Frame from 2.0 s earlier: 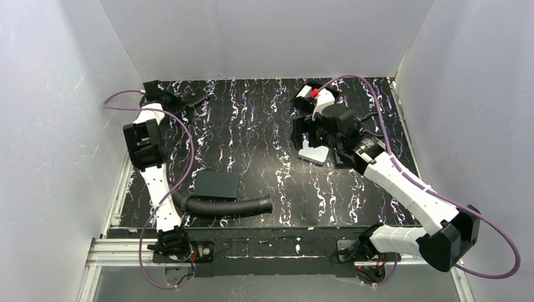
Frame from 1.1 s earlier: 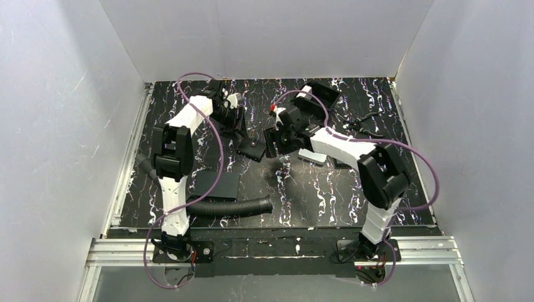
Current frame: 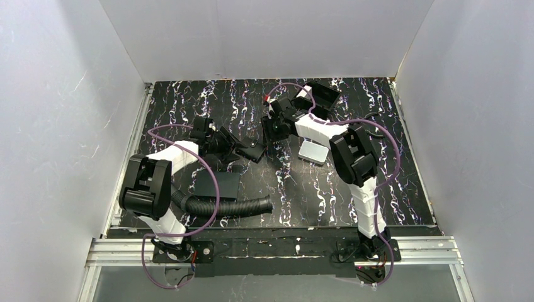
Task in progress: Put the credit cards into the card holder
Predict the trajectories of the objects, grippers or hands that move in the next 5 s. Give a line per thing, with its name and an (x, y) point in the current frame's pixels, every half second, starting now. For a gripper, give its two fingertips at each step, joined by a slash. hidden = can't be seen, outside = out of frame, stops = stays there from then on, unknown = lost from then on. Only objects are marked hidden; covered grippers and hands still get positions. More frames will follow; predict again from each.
black card holder with blue sleeves: (251, 149) (251, 149) (251, 149) (252, 147) (254, 145) (253, 145) (252, 146) (252, 146) (256, 147) (261, 149) (264, 153)
robot's left gripper: (241, 157)/(247, 148) (240, 163)/(248, 152) (244, 159)/(249, 152) (247, 154)/(251, 149) (247, 145)/(248, 144) (250, 146)/(252, 146) (249, 147)/(250, 146) (247, 146)/(249, 146) (254, 148)/(255, 148) (257, 151)/(258, 150) (258, 151)/(259, 151)
robot's right gripper: (264, 142)/(273, 140) (262, 141)/(269, 139) (263, 146)/(266, 145) (263, 145)/(266, 144) (268, 151)/(280, 148) (257, 141)/(267, 135) (252, 144)/(264, 139) (256, 141)/(256, 141) (281, 142)/(281, 142) (271, 151)/(281, 147) (276, 147)/(278, 147)

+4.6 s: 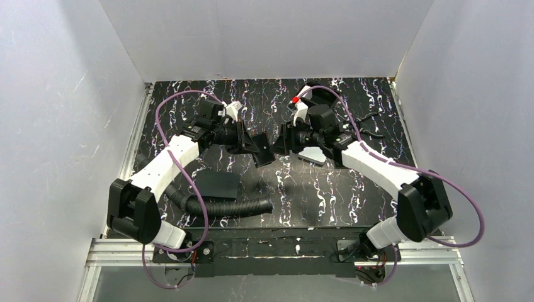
black card holder with blue sleeves: (262, 149) (264, 154) (267, 158) (266, 159) (263, 158) (262, 158) (262, 159) (261, 159) (261, 159) (264, 160) (265, 161)
robot's left gripper: (258, 150)/(259, 150) (259, 151)/(260, 151) (261, 156)/(263, 156) (247, 161)/(261, 157) (251, 155)/(266, 149) (252, 154)/(266, 152) (249, 157)/(266, 154) (251, 157)/(268, 154) (254, 157)/(264, 156) (248, 159)/(257, 158) (249, 164)/(254, 163)
robot's right gripper: (270, 149)/(279, 146) (277, 146)/(278, 146) (278, 152)/(279, 152) (278, 153)/(278, 153) (275, 150)/(275, 150) (274, 149)/(274, 149) (274, 149)/(274, 149) (274, 149)/(274, 149) (275, 149)/(275, 149) (281, 149)/(282, 149) (279, 150)/(287, 150)

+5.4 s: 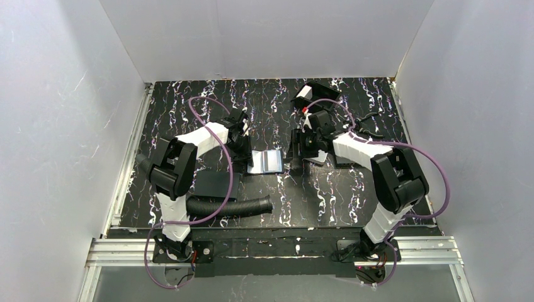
robot's left gripper: (249, 166)/(253, 166) (250, 166)/(255, 166) (242, 159)/(260, 157) (259, 151)/(272, 149) (264, 152)/(275, 152) (263, 154)/(274, 154) (260, 154)/(273, 155) (255, 153)/(273, 155) (248, 145)/(268, 148) (259, 153)/(277, 154) (262, 154)/(277, 155)
robot's right gripper: (287, 156)/(299, 157) (290, 157)/(290, 157) (284, 146)/(284, 146) stops

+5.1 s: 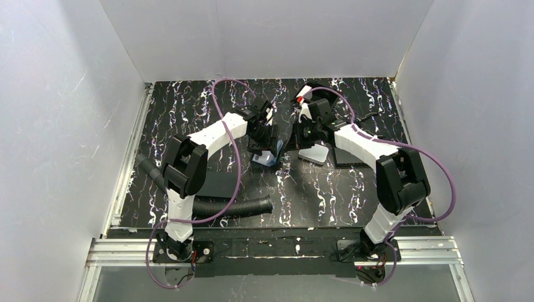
robot's left gripper: (264, 154)/(276, 155) (272, 154)/(278, 155) (273, 158)/(278, 158) (263, 154)/(271, 154) (264, 157)/(268, 157) (266, 158)/(266, 158) (266, 158)/(266, 158) (266, 158)/(266, 158) (266, 159)/(266, 159) (268, 164)/(268, 164) (269, 165)/(269, 165)

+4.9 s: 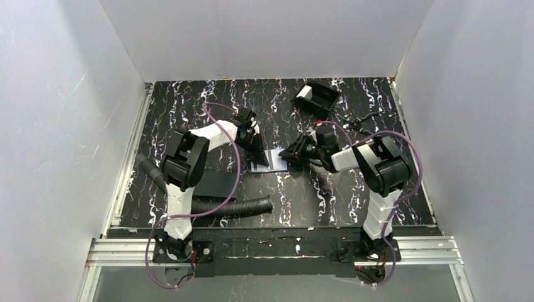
robot's left gripper: (269, 165)/(269, 165) (268, 165)/(268, 165) (254, 165)/(263, 162) (238, 159)/(248, 156) (270, 165)/(272, 164) (267, 166)/(268, 165) (267, 165)/(268, 165) (269, 166)/(270, 166) (269, 166)/(269, 166) (268, 166)/(269, 166) (261, 166)/(266, 165)
robot's right gripper: (279, 154)/(282, 158) (270, 152)/(272, 155) (264, 157)/(266, 160) (264, 155)/(268, 158) (281, 160)/(284, 161) (280, 160)/(283, 161) (279, 160)/(283, 161) (280, 161)/(284, 163) (279, 162)/(283, 163) (274, 160)/(278, 162) (271, 159)/(274, 162)

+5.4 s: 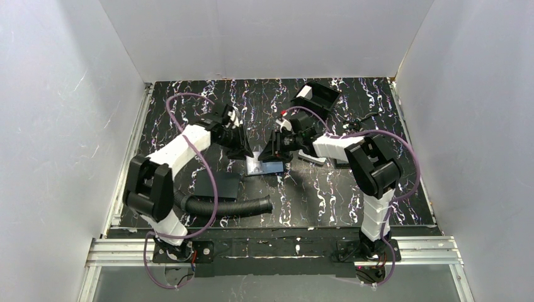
robot's left gripper: (248, 158)/(253, 156) (242, 154)/(250, 152) (247, 156)/(263, 149) (253, 154)/(269, 149) (253, 157)/(269, 153) (255, 155)/(271, 151) stops
robot's right gripper: (258, 159)/(262, 161) (256, 160)/(263, 161) (281, 132)/(291, 135) (300, 79)/(314, 84) (300, 87)/(315, 93) (300, 91)/(315, 97) (301, 100)/(315, 94) (305, 97)/(320, 92) (315, 83)/(328, 87) (312, 90)/(327, 95) (312, 100)/(325, 103)

